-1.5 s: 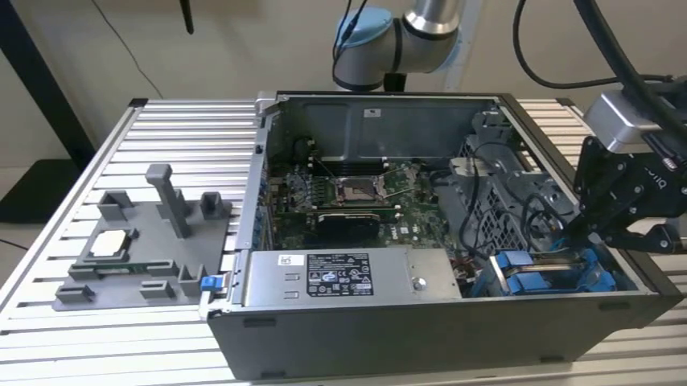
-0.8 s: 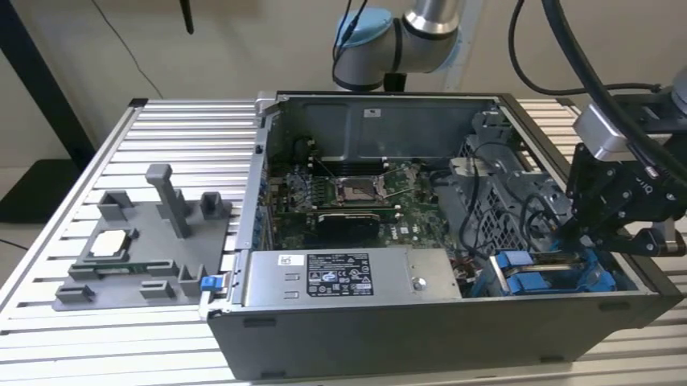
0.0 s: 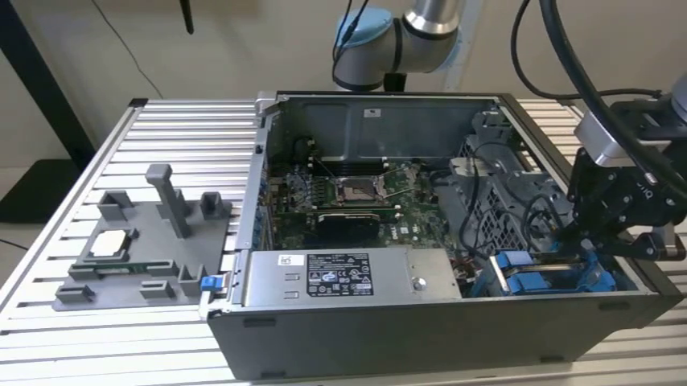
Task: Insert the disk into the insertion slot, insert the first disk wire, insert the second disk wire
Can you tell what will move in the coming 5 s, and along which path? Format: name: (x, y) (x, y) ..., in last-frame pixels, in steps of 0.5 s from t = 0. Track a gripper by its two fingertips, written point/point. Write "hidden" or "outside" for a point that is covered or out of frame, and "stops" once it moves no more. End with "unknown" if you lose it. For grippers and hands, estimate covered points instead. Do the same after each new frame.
gripper: (568, 244)/(568, 244) (567, 245)/(567, 245) (566, 246)/(566, 246) (566, 247)/(566, 247) (564, 248)/(564, 248) (559, 238)/(570, 262) (553, 211)/(586, 278) (560, 201)/(594, 268) (566, 191)/(602, 259) (574, 178)/(614, 247) (581, 170)/(622, 239)

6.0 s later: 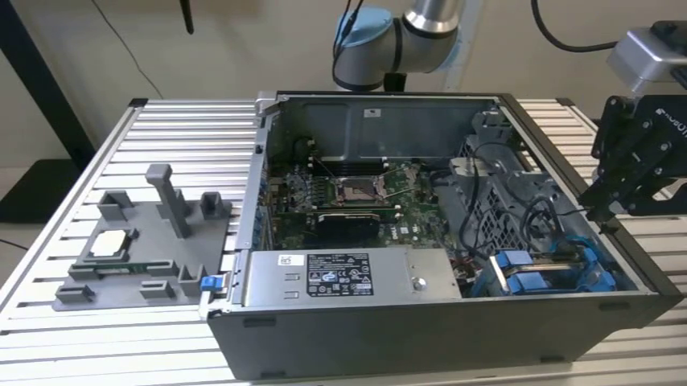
gripper: (581, 169)/(623, 239) (587, 162)/(630, 232) (588, 159)/(633, 229) (589, 159)/(633, 229) (595, 159)/(641, 228) (608, 159)/(655, 228) (613, 159)/(661, 228) (612, 160)/(660, 229) (611, 166)/(658, 235) (611, 170)/(657, 239) (609, 173)/(654, 242)

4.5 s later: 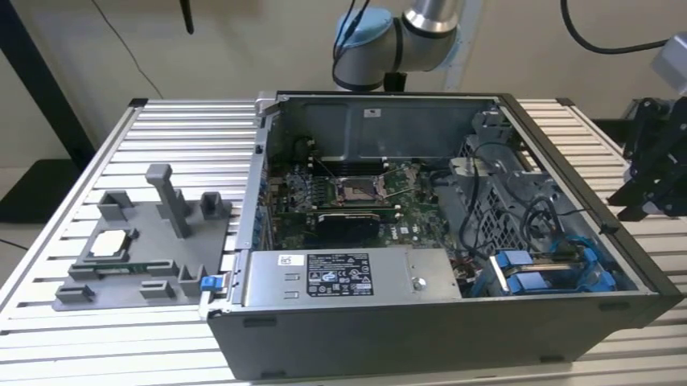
thin black disk data cable: (558, 216) (558, 216) (558, 216) (558, 216) (558, 216) (558, 216) (557, 214) (550, 205) (540, 201) (531, 197) (525, 199)
gripper: (611, 170)/(657, 239) (609, 173)/(654, 242) (605, 177)/(649, 246) (604, 183)/(646, 252) (601, 184)/(640, 253) (613, 230)/(613, 230) (608, 226)/(608, 226) (600, 217)/(600, 217) (591, 210)/(591, 210) (576, 205)/(576, 205) (557, 200)/(557, 200)

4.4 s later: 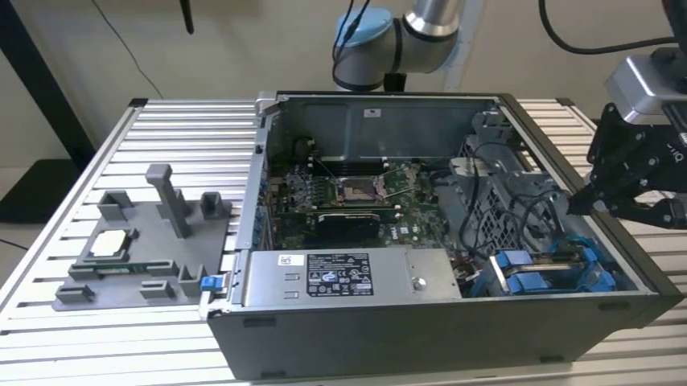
thin black disk data cable: (532, 197) (526, 198) (520, 199) (514, 200) (514, 203) (513, 205) (513, 207) stops
gripper: (579, 206)/(579, 206) (561, 201)/(561, 201) (552, 206)/(552, 206) (550, 218)/(550, 218) (545, 225)/(545, 225) (542, 230)/(542, 230) (543, 233)/(543, 233) stops

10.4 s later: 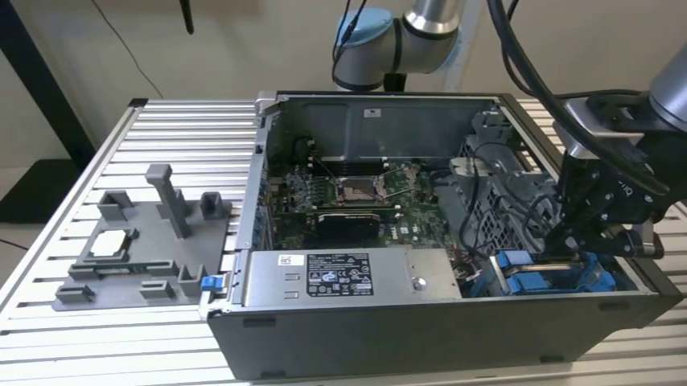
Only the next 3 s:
gripper: (555, 245)/(555, 245) (555, 246)/(555, 246) (553, 248)/(553, 248) (543, 212)/(576, 279) (551, 200)/(586, 268) (561, 185)/(598, 254) (570, 171)/(611, 240)

